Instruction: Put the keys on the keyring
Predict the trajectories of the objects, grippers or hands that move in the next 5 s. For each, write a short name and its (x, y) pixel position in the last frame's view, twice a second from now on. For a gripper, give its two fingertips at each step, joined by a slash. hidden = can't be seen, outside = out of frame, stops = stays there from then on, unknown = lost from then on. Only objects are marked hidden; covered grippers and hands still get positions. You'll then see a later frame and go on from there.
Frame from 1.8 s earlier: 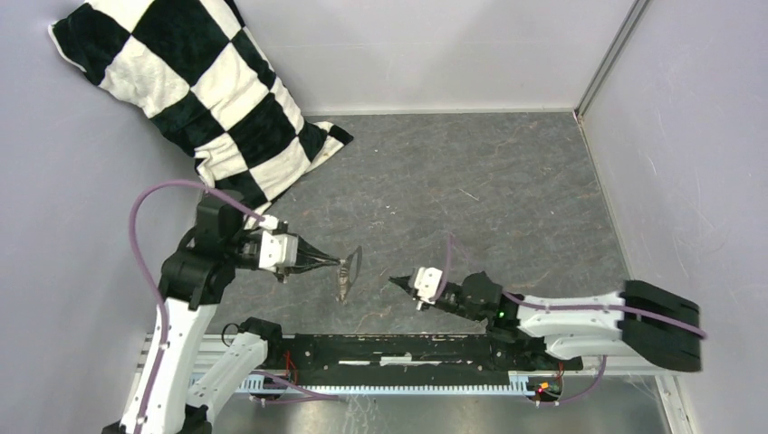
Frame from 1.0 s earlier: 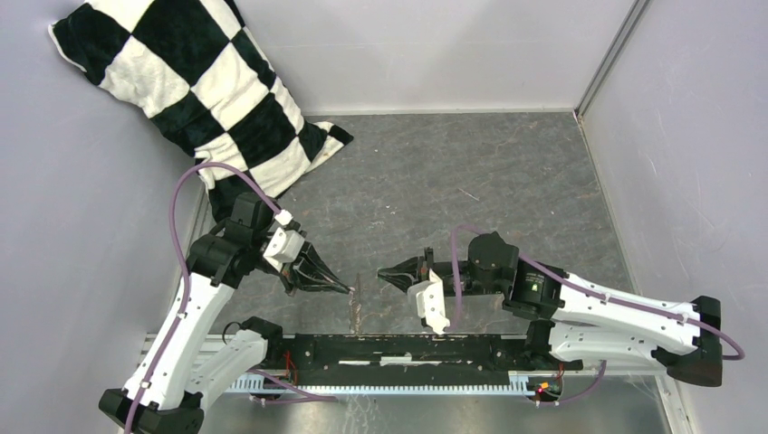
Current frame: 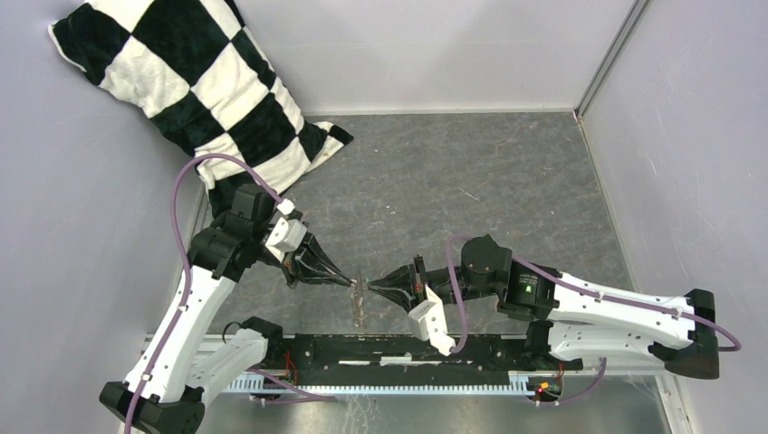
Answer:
robot's right gripper: (368, 288)/(368, 288) (367, 287)/(367, 287) (364, 285)/(364, 285) (362, 285)/(362, 285) (362, 285)/(362, 285) (358, 283)/(358, 283) (353, 282)/(353, 282) (346, 278)/(346, 278) (344, 279)/(341, 268) (347, 277)/(344, 263) (363, 268)/(359, 240)

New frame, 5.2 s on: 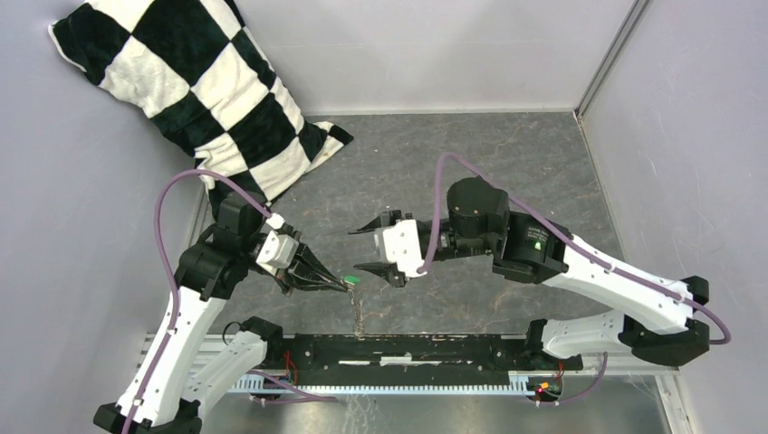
metal keyring plate with rings: (356, 308) (362, 294) (364, 293) (357, 294) (352, 284) (355, 286) (357, 287) (359, 288) (360, 290) (361, 298) (361, 298)
key with green tag: (352, 281) (350, 272) (349, 265) (350, 268) (348, 263) (350, 264) (351, 265) (351, 266) (352, 268) (352, 279) (352, 283)
robot's left gripper: (348, 289)/(348, 289) (350, 280)/(350, 280) (351, 277)/(351, 277) (350, 276)/(350, 276) (351, 270)/(351, 270) (351, 269)/(351, 269) (351, 269)/(351, 269) (351, 269)/(351, 269) (345, 273)/(344, 282) (342, 257)/(341, 272) (345, 272)/(343, 285)
robot's right gripper: (354, 264)/(349, 234) (356, 290)/(351, 269) (359, 282)/(357, 266) (355, 277)/(353, 261) (351, 276)/(350, 267) (352, 272)/(351, 264) (353, 270)/(352, 261) (352, 266)/(352, 266) (358, 262)/(358, 262) (360, 276)/(360, 276) (358, 281)/(358, 281)

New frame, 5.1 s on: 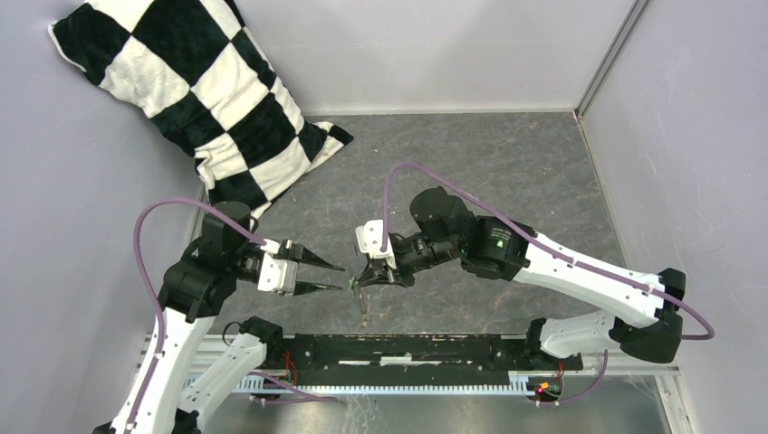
robot's left gripper: (345, 271)/(343, 286) (344, 275)/(343, 283) (345, 276)/(343, 287) (344, 284)/(344, 284) (343, 287)/(343, 287) (342, 278)/(339, 301) (344, 264)/(343, 281) (349, 262)/(348, 266) stops
robot's right gripper: (358, 282)/(358, 282) (354, 283)/(354, 283) (353, 283)/(353, 283) (352, 280)/(352, 280) (350, 281)/(350, 281) (348, 273)/(348, 273) (351, 271)/(351, 271) (350, 264)/(350, 264) (350, 266)/(350, 264) (342, 262)/(341, 247) (348, 265)/(347, 261)

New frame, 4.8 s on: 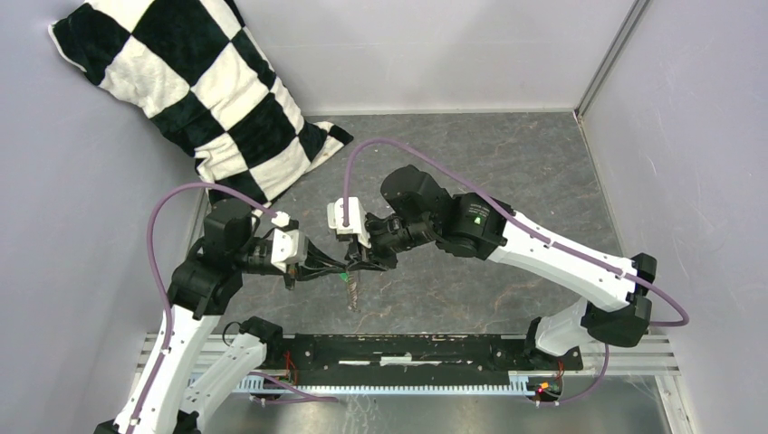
metal keyring plate with rings: (353, 288) (349, 285) (350, 286) (361, 280) (374, 275) (364, 271) (347, 277) (346, 276) (346, 275) (346, 277) (349, 282)
key with green tag: (344, 276) (343, 276) (345, 277) (353, 271) (359, 263) (357, 267) (343, 271) (341, 268) stops
robot's left gripper: (347, 268)/(347, 268) (346, 268)/(346, 268) (344, 258)/(344, 280) (341, 259)/(341, 275) (339, 245)/(340, 264) (342, 243)/(343, 263) (343, 251)/(343, 263) (339, 258)/(339, 258) stops
robot's right gripper: (347, 267)/(346, 259) (348, 268)/(348, 263) (351, 265)/(351, 265) (361, 263)/(361, 263) (366, 258)/(366, 258) (362, 257)/(362, 257) (349, 257)/(349, 257) (348, 257)/(348, 257) stops

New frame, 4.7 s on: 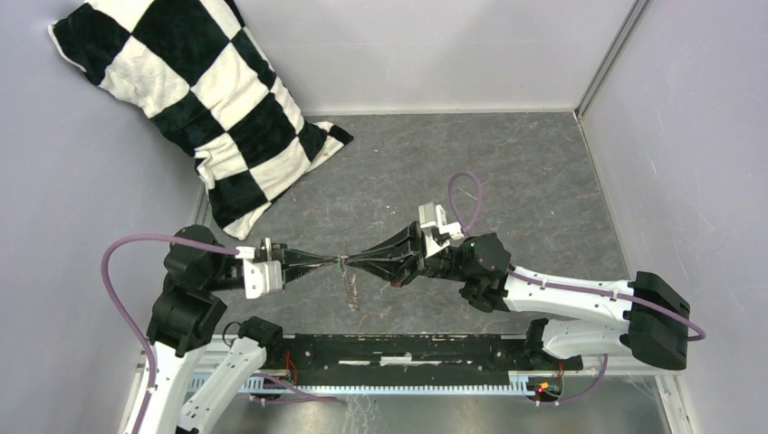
metal keyring plate with rings: (348, 279) (350, 284) (341, 272) (351, 275) (383, 269) (390, 250) (400, 243) (410, 237) stops
key with green tag: (341, 264) (337, 265) (337, 261) (354, 262) (387, 252) (377, 227) (391, 215) (406, 204) stops
robot's left gripper: (338, 258)/(338, 258) (338, 265)/(338, 265) (336, 264)/(336, 281) (333, 257)/(335, 271) (330, 238)/(335, 257) (328, 212)/(342, 240) (324, 210)/(339, 238) (318, 198)/(341, 227) (269, 202)/(299, 212) (271, 222)/(301, 226) (276, 212)/(304, 215)
robot's right gripper: (346, 258)/(346, 258) (340, 256)/(340, 256) (342, 250)/(342, 250) (353, 254)/(353, 254) (403, 250)/(403, 250) (380, 214)/(380, 214) (389, 220)/(406, 202) (426, 224)/(451, 209) (483, 220)/(516, 216) (526, 231)/(561, 238) (535, 210)/(571, 220)

